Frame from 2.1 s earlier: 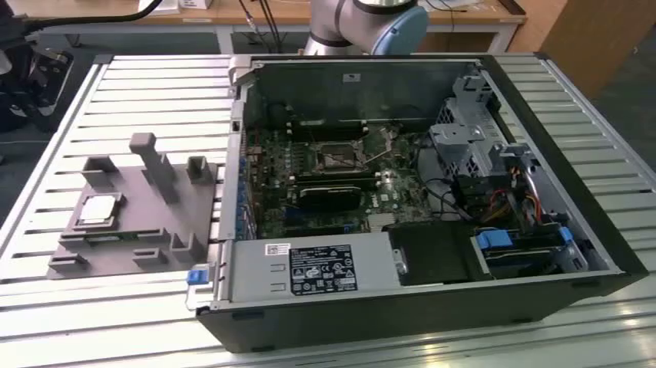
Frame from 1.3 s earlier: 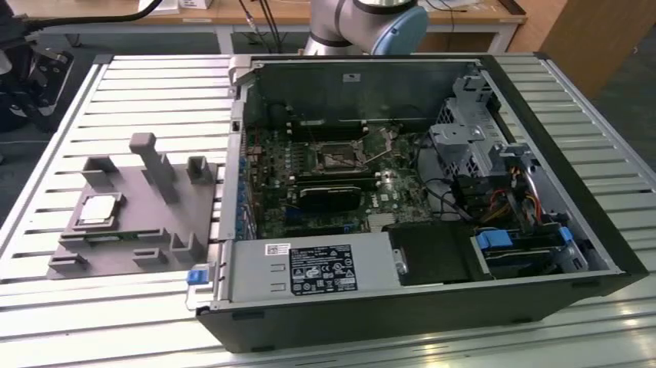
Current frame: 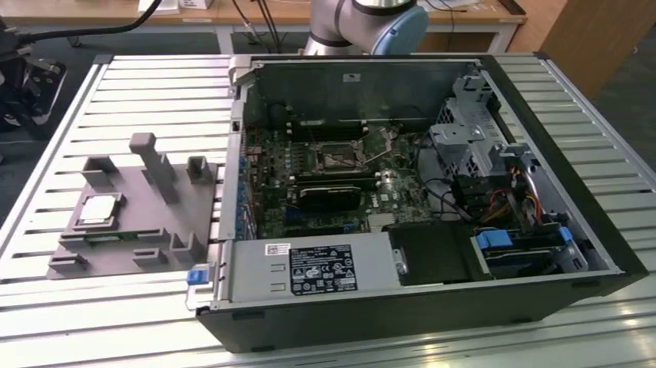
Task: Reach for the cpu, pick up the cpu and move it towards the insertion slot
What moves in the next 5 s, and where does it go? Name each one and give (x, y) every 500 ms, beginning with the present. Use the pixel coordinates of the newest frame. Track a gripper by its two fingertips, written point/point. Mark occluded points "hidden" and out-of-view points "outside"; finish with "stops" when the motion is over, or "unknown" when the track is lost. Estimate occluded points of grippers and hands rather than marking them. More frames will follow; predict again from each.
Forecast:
gripper: (47, 136)/(47, 136) (51, 140)/(48, 140) (62, 145)/(43, 146) (73, 149)/(36, 151) (81, 152)/(34, 155) (85, 157)/(38, 160) (88, 162)/(43, 165) (92, 166)/(47, 169) (95, 171)/(51, 174) (98, 175)/(55, 178) (101, 180)/(58, 183)

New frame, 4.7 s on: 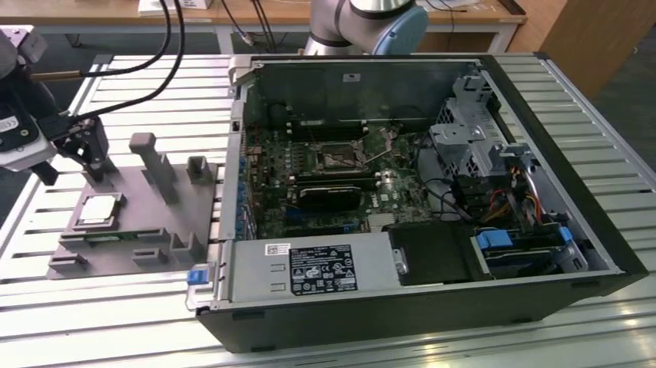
gripper: (99, 177)/(56, 180) (102, 183)/(59, 186) (106, 187)/(59, 190) (108, 191)/(61, 194) (109, 195)/(63, 197) (111, 198)/(66, 201) (113, 202)/(69, 204) (115, 205)/(71, 208) (116, 208)/(74, 210) stops

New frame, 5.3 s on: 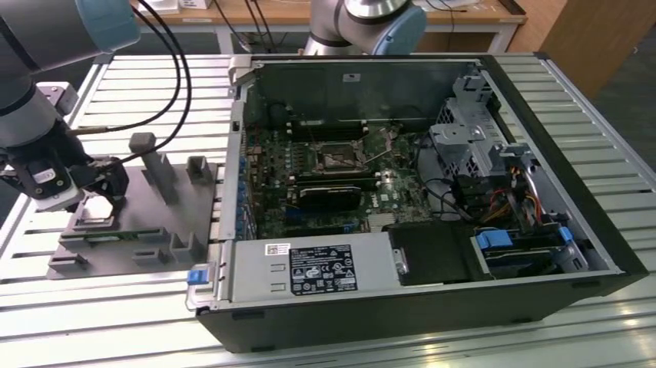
silver square CPU: (97, 209) (97, 209) (97, 209) (97, 209) (96, 208) (92, 205) (88, 200) (83, 194) (77, 188) (71, 181) (66, 175)
gripper: (119, 206)/(78, 207) (119, 207)/(78, 208) (120, 209)/(79, 210) (115, 210)/(86, 211) (114, 208)/(84, 210) (113, 206)/(83, 208) (108, 201)/(78, 203) (104, 196)/(73, 197) (99, 190)/(67, 191) (94, 184)/(61, 185) (88, 176)/(54, 177)

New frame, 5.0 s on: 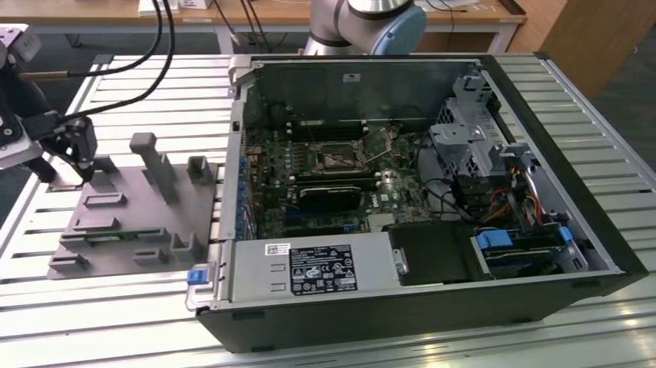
silver square CPU: (66, 175) (57, 166) (49, 156) (40, 146) (29, 135) (19, 125) (13, 117) (16, 116) (24, 115) (36, 114) (47, 114)
gripper: (88, 176)/(54, 177) (81, 168)/(46, 169) (73, 158)/(37, 159) (64, 147)/(26, 148) (55, 136)/(16, 136) (46, 125)/(5, 126) (41, 118)/outside (45, 116)/(3, 117) (52, 116)/(11, 117) (63, 115)/(21, 116) (74, 114)/(33, 115)

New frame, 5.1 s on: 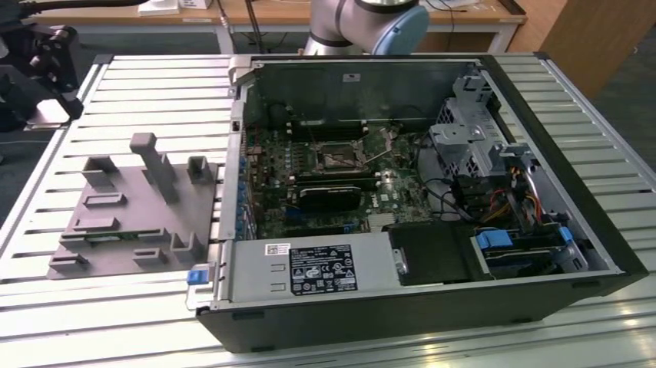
silver square CPU: (49, 113) (62, 112) (74, 111) (86, 110) (98, 109) (109, 108) (121, 108) (133, 107) (148, 106) (162, 105) (178, 104)
gripper: (76, 114)/(35, 115) (89, 113)/(49, 114) (100, 113)/(60, 113) (112, 112)/(72, 113) (123, 111)/(84, 112) (135, 111)/(95, 111) (145, 110)/(106, 111) (157, 110)/(118, 110) (171, 109)/(133, 110) (185, 108)/(147, 109) (200, 107)/(163, 108)

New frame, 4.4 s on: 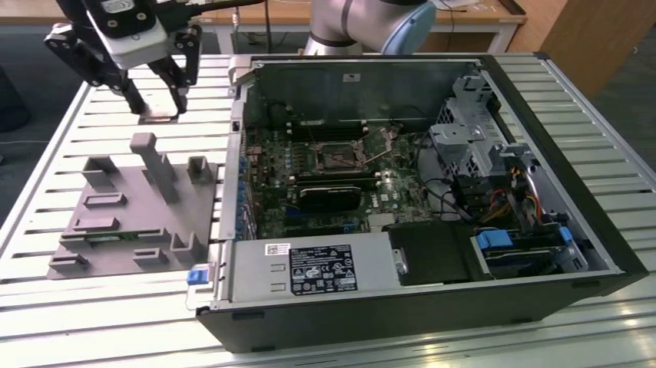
silver square CPU: (159, 105) (175, 104) (192, 103) (211, 102) (227, 102) (240, 101) (252, 101) (264, 101) (277, 100) (288, 98) (300, 96)
gripper: (182, 108)/(144, 109) (197, 107)/(160, 108) (214, 106)/(176, 107) (230, 105)/(193, 105) (246, 104)/(210, 104) (260, 104)/(224, 104) (271, 104)/(235, 104) (282, 104)/(246, 104) (296, 104)/(261, 104) (309, 103)/(274, 103) (319, 99)/(285, 100)

